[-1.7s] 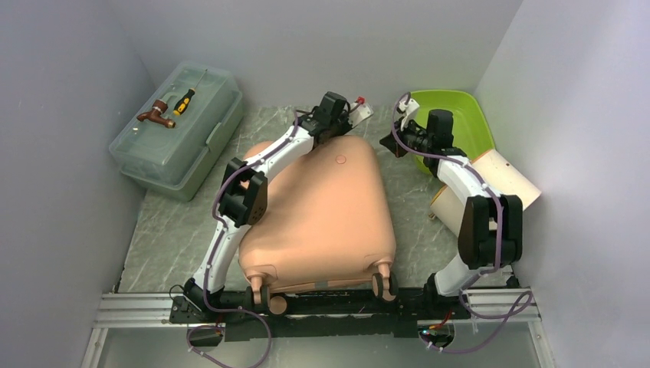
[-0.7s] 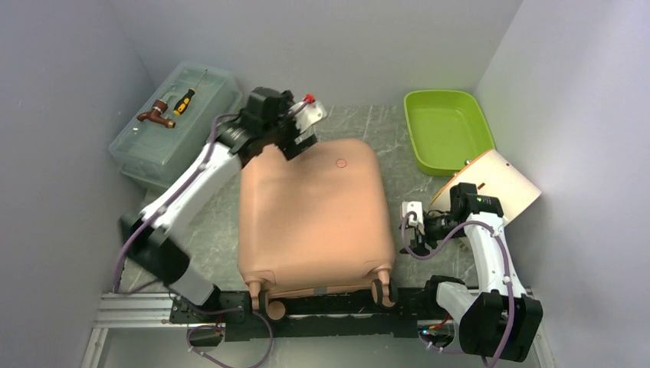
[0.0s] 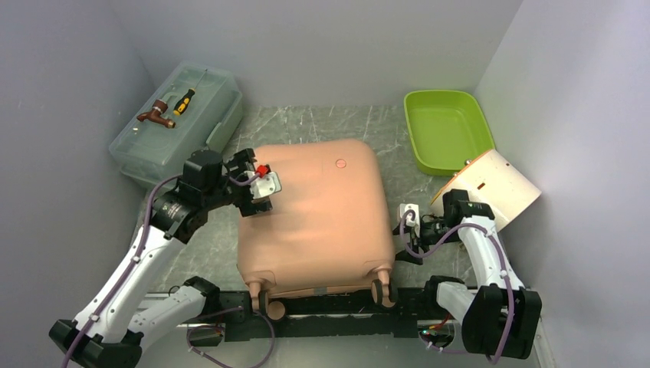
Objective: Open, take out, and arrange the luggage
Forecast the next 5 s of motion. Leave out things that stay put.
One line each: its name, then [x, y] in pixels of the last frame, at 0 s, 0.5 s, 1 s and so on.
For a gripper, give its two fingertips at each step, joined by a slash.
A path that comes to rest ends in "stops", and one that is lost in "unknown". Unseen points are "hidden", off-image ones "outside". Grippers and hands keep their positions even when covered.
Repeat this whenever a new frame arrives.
pink hard-shell suitcase: [316, 218] [316, 218] [315, 217] [303, 210] [297, 204] [296, 199] [296, 195] stops
left gripper: [270, 206]/[254, 163] [259, 205]/[246, 172] [252, 189]/[242, 167] [258, 143]/[247, 132] [260, 126]/[246, 118] [257, 139]/[240, 124] [254, 151]/[234, 129] [254, 169]/[234, 144] [254, 170]/[238, 147] [255, 169]/[243, 147] [259, 167]/[245, 145]
right gripper: [393, 232]/[395, 257] [392, 226]/[395, 247] [390, 219]/[394, 237] [379, 214]/[380, 230] [375, 208]/[373, 224] [378, 202]/[374, 220] [382, 196]/[375, 216] [389, 191]/[382, 207] [394, 187]/[387, 199] [388, 195]/[384, 209] [376, 215]/[375, 233]

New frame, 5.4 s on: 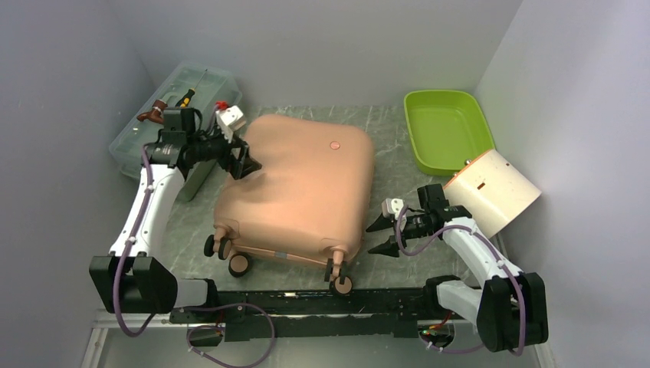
pink hard-shell suitcase: [296, 193] [296, 193] [296, 193] [296, 193] [296, 193] [296, 193] [296, 193] [296, 193] [303, 192] [313, 190] [321, 193]
left gripper: [261, 166]/[247, 144] [285, 169]/[271, 145] [301, 171]/[288, 148] [310, 175]/[297, 152] [318, 176]/[306, 155] [319, 176]/[307, 155] [288, 147]/[275, 130] [256, 126]/[246, 115] [266, 115]/[256, 107] [289, 106]/[278, 101] [299, 116]/[285, 107]
right gripper: [367, 230]/[368, 251] [364, 235]/[365, 248] [363, 239]/[363, 244] [367, 225]/[367, 229] [374, 189]/[375, 194] [374, 159]/[375, 163] [373, 148]/[374, 153] [373, 147]/[374, 151] [382, 149]/[383, 153] [396, 153]/[397, 157] [408, 164]/[410, 168]

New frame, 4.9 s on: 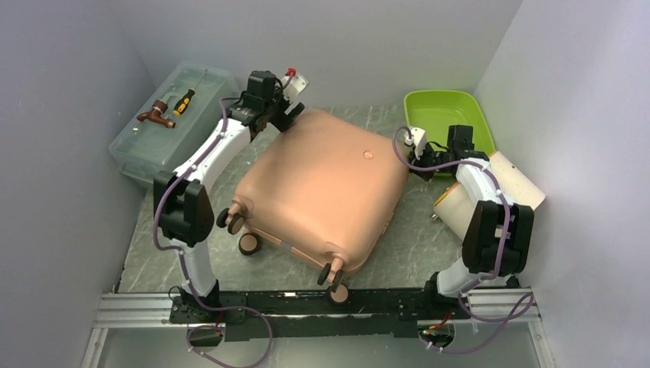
pink hard-shell suitcase: [321, 193] [321, 193] [318, 190] [312, 183] [306, 173] [304, 168] [313, 166] stops
left gripper: [303, 108]/[289, 101] [268, 184]/[252, 162] [255, 200]/[242, 183] [244, 169]/[233, 157] [243, 139]/[233, 132] [248, 127]/[238, 122] [253, 132]/[243, 126] [259, 135]/[248, 128] stops
right gripper: [408, 164]/[410, 168] [407, 164]/[409, 168] [404, 165]/[406, 169] [396, 175]/[398, 180] [386, 191]/[387, 196] [381, 199]/[382, 203] [392, 183]/[394, 188] [393, 168]/[395, 173] [384, 143]/[386, 148] [374, 116]/[376, 122] [375, 122]/[377, 128]

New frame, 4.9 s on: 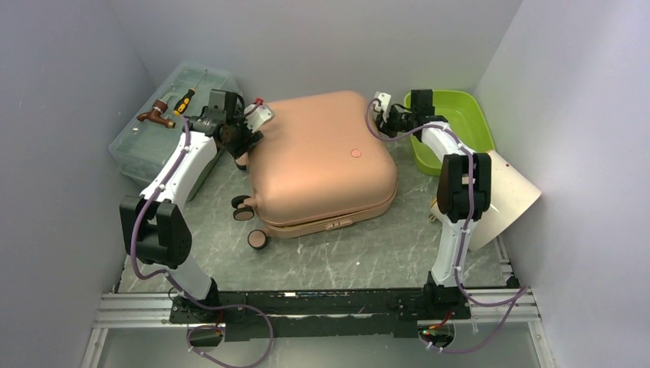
pink hard-shell suitcase: [318, 165] [314, 170] [310, 175] [306, 181] stops
left gripper: [261, 136]/[250, 128] [276, 140]/[265, 120] [291, 144]/[279, 113] [306, 148]/[294, 105] [307, 147]/[291, 103] stops
right gripper: [375, 121]/[377, 126] [378, 134]/[380, 140] [381, 148]/[383, 154] [384, 161]/[387, 168] [386, 171]/[389, 177] [388, 176]/[390, 181] [389, 175]/[391, 180] [390, 175]/[392, 180] [389, 175]/[391, 181] [388, 176]/[390, 181] [390, 165]/[392, 170]

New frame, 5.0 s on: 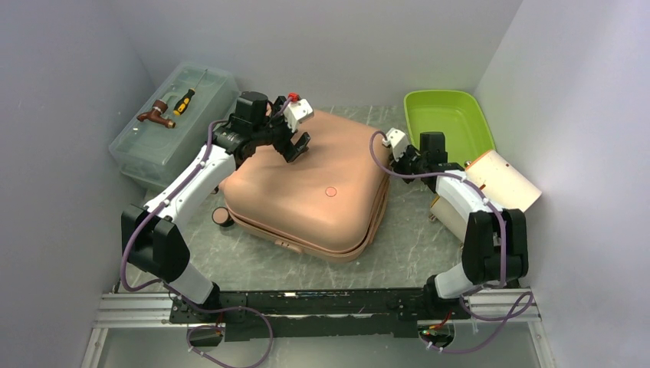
left gripper: [308, 146]/[287, 103] [308, 146]/[287, 103] [306, 98]/[285, 80] [305, 97]/[287, 82] [304, 97]/[289, 85] [303, 98]/[290, 87] [288, 107]/[275, 95] [273, 116]/[259, 103] [258, 126]/[243, 111] [242, 135]/[227, 118] [227, 145]/[211, 126]
right gripper: [390, 164]/[392, 169] [388, 153]/[390, 158] [388, 150]/[390, 156] [388, 148]/[390, 153] [389, 145]/[390, 150] [389, 142]/[390, 148] [387, 153]/[389, 166] [386, 164]/[389, 185] [384, 175]/[388, 204] [382, 187]/[387, 223] [381, 198]/[386, 242]

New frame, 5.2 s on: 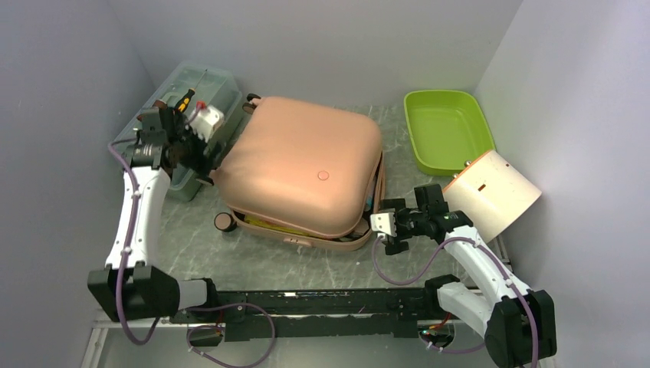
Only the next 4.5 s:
translucent green toolbox: [178, 130] [178, 130] [178, 130] [175, 129] [169, 129] [164, 128] stops
yellow and black screwdriver: [185, 101] [185, 101] [185, 101] [181, 99] [174, 96] [168, 95] stops
left gripper: [219, 149]/[203, 130] [219, 85]/[181, 62] [242, 94]/[211, 67] [255, 88]/[227, 56] [243, 86]/[214, 57] [231, 85]/[200, 58] [222, 83]/[183, 58] [217, 96]/[177, 69] [221, 137]/[189, 100] [224, 173]/[200, 128]
right gripper: [380, 203]/[386, 251] [380, 203]/[386, 251] [380, 203]/[385, 251] [380, 203]/[385, 251] [380, 203]/[385, 251] [381, 203]/[385, 251] [385, 202]/[388, 250] [390, 202]/[391, 250] [394, 203]/[395, 251] [398, 203]/[398, 253]

